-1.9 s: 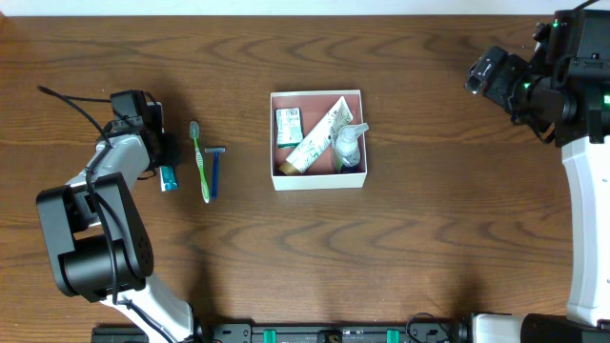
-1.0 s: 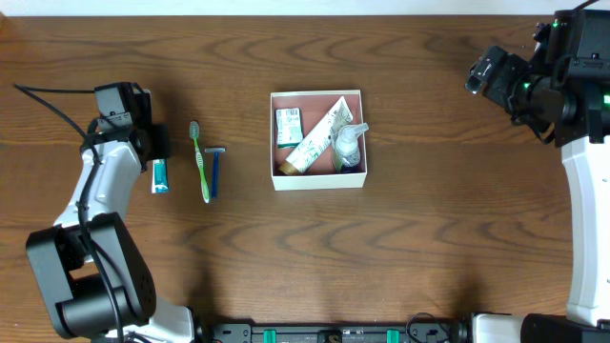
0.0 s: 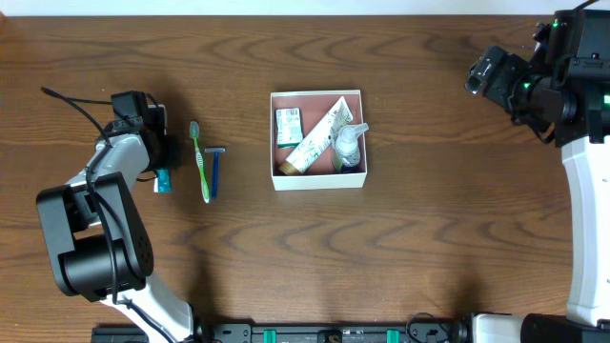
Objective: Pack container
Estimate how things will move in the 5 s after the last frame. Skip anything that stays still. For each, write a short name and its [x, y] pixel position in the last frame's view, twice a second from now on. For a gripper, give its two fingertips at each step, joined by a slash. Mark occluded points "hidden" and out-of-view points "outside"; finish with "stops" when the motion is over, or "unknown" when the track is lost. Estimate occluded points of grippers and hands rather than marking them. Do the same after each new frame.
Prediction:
small teal toothpaste tube: [162, 161] [160, 157] [192, 137] [249, 131] [273, 134] [277, 138] stops
green toothbrush: [199, 161] [199, 161] [199, 161] [199, 161] [199, 161] [199, 161] [199, 161] [198, 162] [195, 164] [193, 166] [201, 136]
left gripper: [156, 155]/[169, 154] [155, 152]/[167, 151] [186, 138]/[199, 138] [244, 134]/[256, 136] [257, 134]/[272, 137] [246, 133]/[266, 137] [206, 143]/[229, 145] [189, 156]/[208, 156] [189, 158]/[205, 158] [189, 160]/[201, 160] [197, 136]/[207, 136]

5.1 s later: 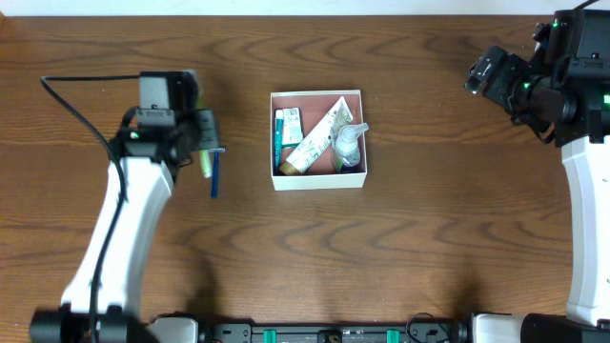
green toothbrush: [202, 131] [274, 129] [301, 135] stops
blue disposable razor: [215, 171] [215, 171] [215, 171] hidden [216, 171] [216, 172] [217, 173] [247, 140] [277, 131] [298, 131] [301, 132]
left gripper: [198, 132]/[208, 132] [270, 136]/[279, 138] [276, 137]/[289, 139] [233, 144]/[254, 147] [214, 159]/[237, 162] [214, 161]/[231, 163] [214, 163]/[225, 165] [242, 139]/[252, 140] [274, 130]/[285, 132] [263, 121]/[287, 123] [203, 125]/[255, 129]

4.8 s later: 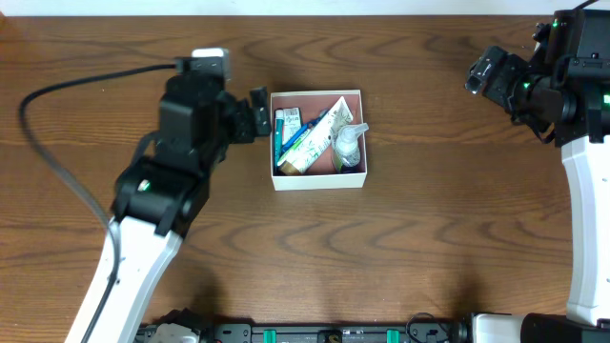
left gripper: [217, 109]/[262, 111] [181, 151]/[244, 154] [154, 133]/[226, 129] [149, 169]/[212, 161] [145, 210]/[198, 197] [152, 214]/[204, 202] stops
right gripper: [472, 81]/[519, 112] [472, 81]/[519, 112] [472, 81]/[519, 112] [472, 81]/[519, 112] [472, 81]/[519, 112] [472, 81]/[519, 112] [472, 81]/[519, 112] [471, 86]/[520, 115] [469, 112]/[524, 130] [467, 137]/[528, 145] [454, 193]/[513, 194]

